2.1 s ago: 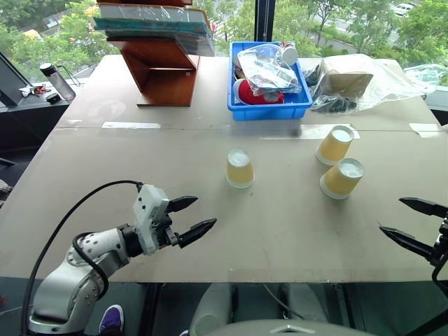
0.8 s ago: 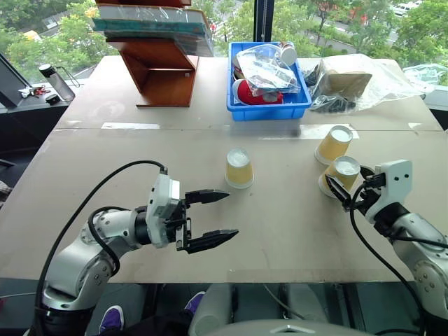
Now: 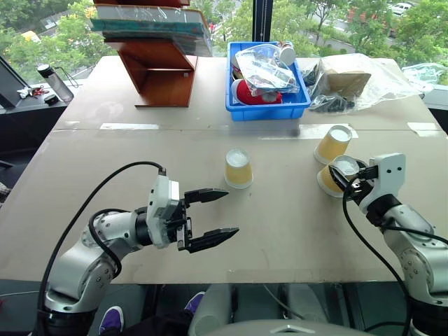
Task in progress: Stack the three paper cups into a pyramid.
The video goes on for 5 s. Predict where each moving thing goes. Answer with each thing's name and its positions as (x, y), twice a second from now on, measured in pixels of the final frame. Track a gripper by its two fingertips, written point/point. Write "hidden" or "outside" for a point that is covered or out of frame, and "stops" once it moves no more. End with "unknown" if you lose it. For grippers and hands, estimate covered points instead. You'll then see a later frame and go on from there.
yellow paper cup: (337, 176) (318, 183) (308, 188) (311, 186) stops
yellow paper cup: (239, 169) (239, 169) (239, 169) (239, 169) (239, 169) (240, 168) (240, 168) (243, 169) (255, 175) (266, 182) (273, 184)
left gripper: (229, 192)/(239, 228) (228, 193)/(239, 228) (227, 194)/(239, 228) (222, 185)/(236, 216) (212, 159)/(230, 178) (222, 155)/(238, 174) (231, 151)/(246, 169) (241, 151)/(253, 168) (253, 157)/(264, 176) (266, 163)/(276, 184) (274, 165)/(284, 186)
right gripper: (352, 159)/(328, 165) (331, 163)/(308, 176) (321, 169)/(298, 184) (326, 165)/(303, 190) (346, 171)/(330, 212) (351, 183)/(334, 224) (356, 194)/(337, 236) (358, 199)/(339, 242) (357, 199)/(337, 241) stops

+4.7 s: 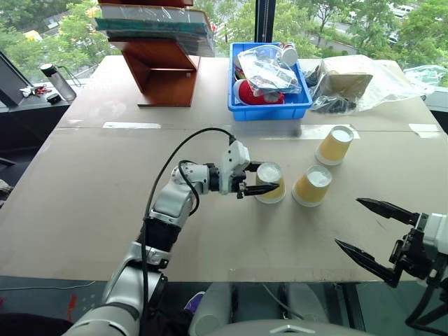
yellow paper cup: (334, 145) (334, 145) (334, 145) (334, 145) (334, 145) (334, 145) (333, 144) (324, 143) (314, 155) (310, 165) (309, 167)
left gripper: (270, 165)/(280, 185) (277, 165)/(286, 186) (279, 165)/(290, 190) (261, 172)/(273, 201) (231, 184)/(240, 215) (221, 176)/(231, 210) (219, 170)/(232, 203) (221, 170)/(235, 203) (224, 172)/(237, 204) (223, 177)/(236, 208) (220, 184)/(234, 214)
right gripper: (356, 200)/(335, 239) (359, 198)/(336, 238) (365, 195)/(341, 233) (371, 175)/(345, 206) (366, 142)/(338, 159) (351, 132)/(325, 145) (346, 129)/(324, 138) (336, 122)/(313, 140) (324, 131)/(302, 156) (330, 140)/(309, 169) (346, 143)/(327, 177)

